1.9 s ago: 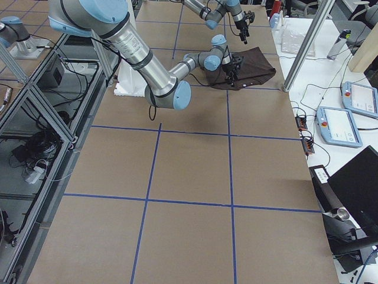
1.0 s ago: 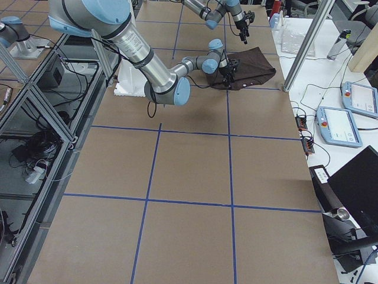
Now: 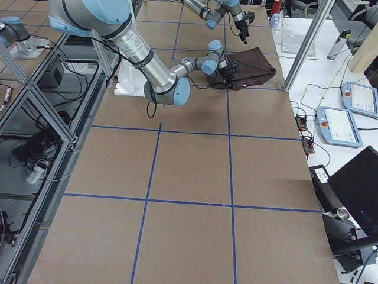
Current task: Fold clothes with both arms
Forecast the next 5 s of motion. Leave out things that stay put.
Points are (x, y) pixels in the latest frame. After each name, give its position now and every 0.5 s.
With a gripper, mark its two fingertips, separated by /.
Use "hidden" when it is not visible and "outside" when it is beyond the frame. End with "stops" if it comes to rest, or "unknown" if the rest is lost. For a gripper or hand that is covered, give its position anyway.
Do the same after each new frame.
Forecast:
dark brown T-shirt: (241, 70) (232, 76) (223, 81) (216, 86) (212, 89) (209, 91) stops
robot's right gripper: (232, 86)/(231, 89) (231, 86)/(230, 86) (211, 89)/(211, 90) (191, 101)/(191, 101) (188, 103)/(188, 105) (184, 92)/(185, 101) (175, 89)/(177, 96) (173, 92)/(174, 96) (174, 94)/(174, 94) (175, 95)/(175, 95) (172, 100)/(172, 100)

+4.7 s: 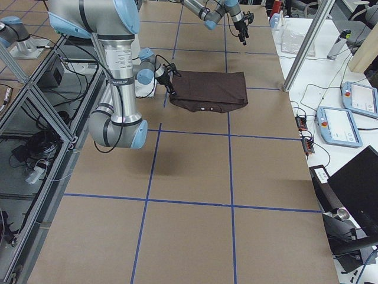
robot's left gripper: (247, 40)/(245, 47) (247, 40)/(244, 47) (246, 41)/(244, 47) (232, 47)/(230, 51) (200, 56)/(200, 58) (181, 68)/(182, 69) (175, 71)/(176, 72) (172, 73)/(174, 74) stops
robot's right gripper: (175, 96)/(175, 96) (170, 101)/(170, 102) (169, 97)/(169, 101) (174, 82)/(173, 93) (178, 78)/(177, 91) (182, 79)/(179, 92) stops

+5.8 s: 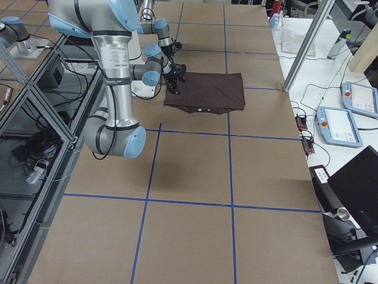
dark brown T-shirt: (206, 92) (206, 92) (206, 92) (206, 92) (206, 92) (206, 92) (206, 92) (205, 90) (204, 89) (202, 86) (195, 83)
robot's left gripper: (172, 74)/(172, 75) (172, 75)/(172, 75) (172, 75)/(172, 75) (172, 75)/(172, 75) (172, 75)/(172, 75) (172, 75)/(172, 75) (172, 75)/(172, 75) (172, 74)/(172, 74) (172, 73)/(172, 73) (167, 57)/(168, 57) (166, 48)/(166, 48)
robot's right gripper: (184, 83)/(179, 94) (183, 93)/(177, 102) (180, 97)/(174, 105) (179, 99)/(174, 106) (178, 99)/(173, 107) (177, 100)/(172, 107) (177, 100)/(172, 107) (176, 102)/(174, 105) (176, 101)/(176, 101) (175, 89)/(175, 90) (171, 82)/(171, 82)

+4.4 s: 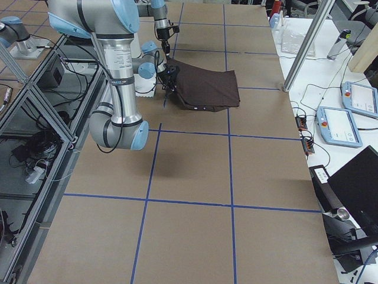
dark brown T-shirt: (203, 87) (195, 83) (198, 84) (202, 85) (205, 85) (208, 86) stops
robot's left gripper: (168, 61)/(168, 61) (165, 47)/(165, 47) (181, 53)/(181, 53) (195, 57)/(195, 57) (210, 61)/(211, 61) (217, 66)/(217, 66) (217, 63)/(218, 66) (219, 57)/(218, 63) stops
robot's right gripper: (176, 92)/(176, 93) (170, 82)/(170, 82) (185, 81)/(185, 82) (204, 86)/(204, 86) (214, 92)/(214, 92) (215, 94)/(215, 94) (217, 89)/(215, 93) (208, 79)/(205, 89) (204, 84)/(203, 93) (211, 87)/(210, 95) (227, 90)/(226, 98)

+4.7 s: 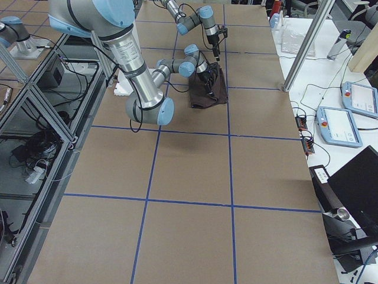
robot's left gripper: (219, 56)/(218, 62) (218, 55)/(217, 61) (214, 59)/(214, 64) (210, 69)/(212, 74) (213, 70)/(215, 76) (225, 63)/(227, 70) (231, 61)/(232, 66) (221, 66)/(222, 71) (218, 69)/(219, 73) stops
robot's right gripper: (216, 89)/(215, 96) (236, 92)/(235, 100) (248, 87)/(247, 97) (247, 87)/(245, 97) (247, 87)/(245, 98) stops

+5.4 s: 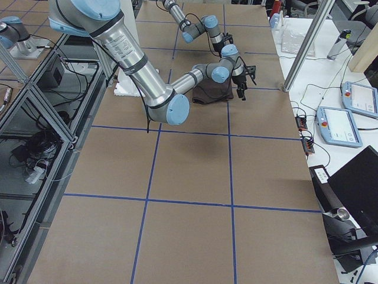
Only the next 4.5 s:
robot's left gripper: (226, 66)/(226, 66) (228, 64)/(229, 65) (229, 53)/(228, 59) (226, 30)/(222, 37) (225, 4)/(220, 11) outside outside/(205, 0) stops
robot's right gripper: (246, 90)/(244, 100) (245, 90)/(244, 100) (245, 95)/(245, 106) (238, 116)/(243, 129) (218, 163)/(224, 181) (193, 181)/(193, 202) (194, 175)/(193, 196) stops

